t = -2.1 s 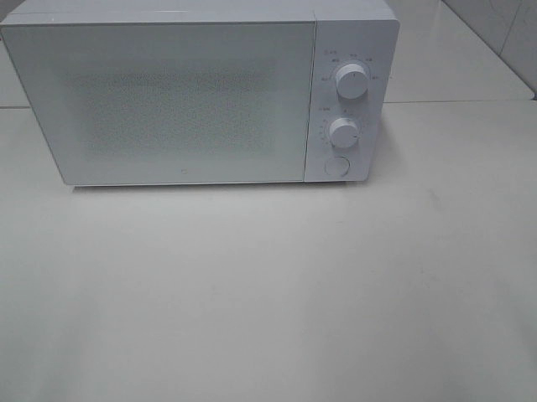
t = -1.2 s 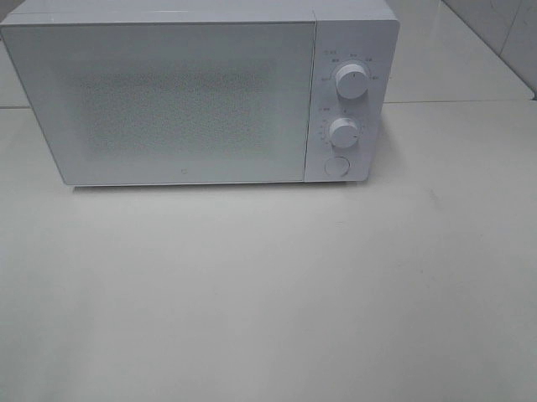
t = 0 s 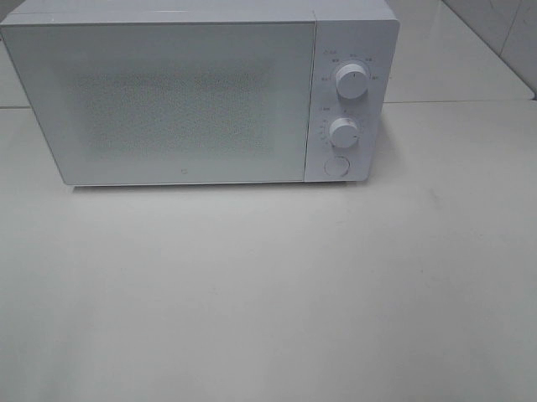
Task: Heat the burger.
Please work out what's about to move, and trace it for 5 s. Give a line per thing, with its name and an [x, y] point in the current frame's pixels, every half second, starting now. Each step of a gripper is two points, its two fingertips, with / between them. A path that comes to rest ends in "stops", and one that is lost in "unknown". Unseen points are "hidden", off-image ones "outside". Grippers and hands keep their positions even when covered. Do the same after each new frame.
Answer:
black robot gripper: outside outside outside [514, 119]/[519, 104] [479, 134]/[485, 121] [421, 159]/[426, 150] [363, 183]/[368, 178] [356, 165]/[362, 160] [354, 148]/[359, 149] [364, 155]/[368, 161] [369, 179]/[371, 186]

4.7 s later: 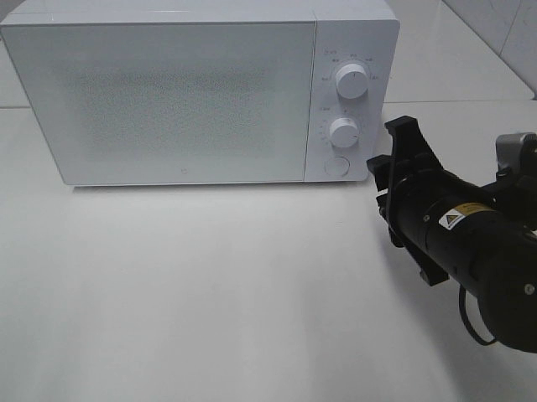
white microwave door: [171, 104] [171, 104] [171, 104] [171, 104] [171, 104] [171, 104] [171, 104] [171, 106] [156, 132] [114, 173] [81, 190]
black robot gripper: [369, 161]/[372, 168] [369, 191]/[371, 198] [357, 182]/[358, 189] [345, 173]/[346, 180] [339, 166]/[340, 173] [336, 164]/[337, 171] [336, 162]/[337, 169] [336, 162]/[337, 169] [335, 161]/[336, 168] [335, 160]/[336, 167] [340, 160]/[341, 167]

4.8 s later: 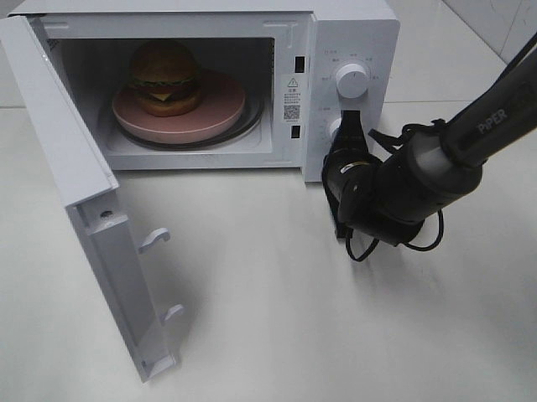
black robot gripper: [336, 159]/[336, 166] [346, 162]/[347, 169] [347, 174]/[350, 179] [333, 199]/[342, 201] [320, 224]/[335, 222] [329, 203]/[346, 214] [344, 169]/[362, 198] [349, 137]/[368, 185] [307, 126]/[327, 197] [275, 124]/[292, 206] [241, 109]/[255, 186]

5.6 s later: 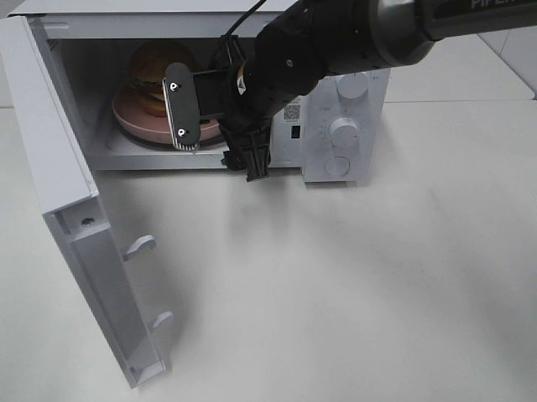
pink plate: [179, 106] [179, 106] [179, 106] [179, 106] [179, 106] [179, 107] [181, 108] [182, 109] [183, 111] [191, 121] [201, 133]
burger: [164, 79] [164, 79] [164, 79] [164, 79] [164, 79] [165, 79] [167, 79] [167, 80] [166, 80] [171, 91] [176, 104]
black robot gripper: [212, 90]/[223, 162] [197, 93]/[205, 161] [182, 89]/[188, 156] [175, 92]/[179, 155] [177, 104]/[180, 152] [178, 127]/[179, 140] [180, 129]/[181, 138] [183, 133]/[185, 142] [187, 138]/[189, 147] [204, 151]/[206, 161] [225, 167]/[227, 176]

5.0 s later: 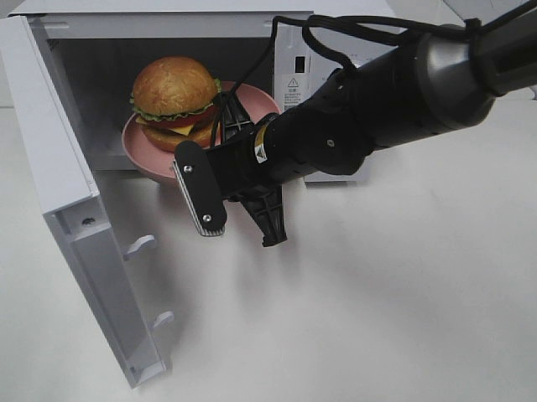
pink plate: [201, 133] [227, 142] [272, 153] [320, 169] [389, 174] [463, 176] [535, 178] [535, 184] [535, 202] hidden hidden
burger: [176, 104] [201, 109] [242, 114] [286, 122] [361, 125] [443, 126] [526, 127] hidden hidden hidden hidden
black robot gripper: [225, 167]/[227, 176] [256, 176]/[259, 186] [304, 196]/[307, 207] [335, 228]/[342, 246] [397, 233]/[402, 250] [467, 230]/[469, 245] [535, 228]/[535, 240] [535, 220]/[535, 231] [535, 236]/[535, 246] [535, 263]/[535, 273] [535, 273]/[535, 284]

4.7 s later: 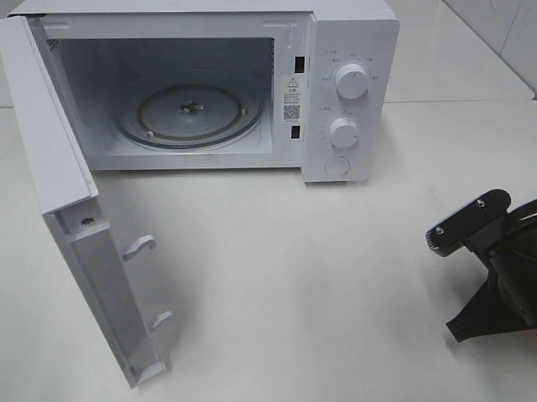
black robot gripper: [535, 276]/[535, 286] [535, 272]/[535, 286] [516, 260]/[526, 257] [496, 247]/[514, 229] [475, 234]/[503, 201] [488, 216]/[516, 202] outside outside outside outside outside

